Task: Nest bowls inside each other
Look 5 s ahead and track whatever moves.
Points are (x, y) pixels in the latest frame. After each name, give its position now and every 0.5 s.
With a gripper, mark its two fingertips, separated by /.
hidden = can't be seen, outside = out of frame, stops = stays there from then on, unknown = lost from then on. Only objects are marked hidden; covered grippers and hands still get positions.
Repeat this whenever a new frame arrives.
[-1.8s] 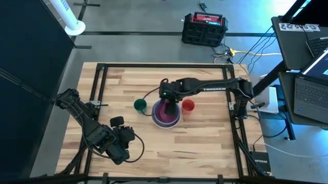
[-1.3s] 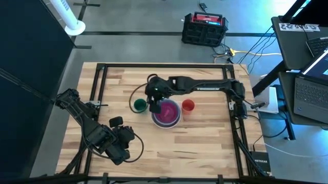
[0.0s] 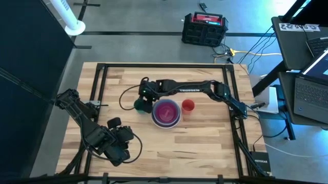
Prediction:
green cup: (140, 106) (141, 107) (145, 97) (171, 86) (187, 92) (187, 100) (188, 106) (190, 111) stops
red cup: (188, 107) (188, 107) (188, 107) (188, 107) (188, 107) (188, 107) (188, 109) (189, 114) stops
robot's right gripper: (144, 102)/(146, 97) (144, 102)/(144, 102) (147, 90)/(147, 90) (172, 78)/(172, 78) (187, 83)/(187, 83) (192, 95)/(192, 95) (192, 99)/(192, 99) (193, 106)/(193, 106) (192, 106)/(192, 106) (192, 107)/(192, 105) (192, 100)/(192, 98)

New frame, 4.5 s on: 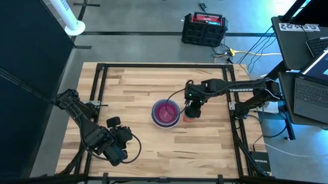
robot's left gripper: (126, 134)/(127, 140) (127, 134)/(128, 140) (133, 131)/(133, 131) (125, 106)/(125, 106) (124, 100)/(124, 100) (121, 105)/(121, 105) (123, 113)/(123, 113) (125, 112)/(125, 112) (128, 103)/(128, 103) stops
robot's right gripper: (192, 107)/(192, 105) (192, 100)/(192, 98) (216, 80)/(216, 80) (242, 79)/(242, 79) (226, 91)/(226, 91) (217, 91)/(217, 91) (220, 95)/(220, 95) (216, 97)/(216, 97) (207, 93)/(207, 93) (202, 101)/(202, 101) (202, 101)/(202, 101)

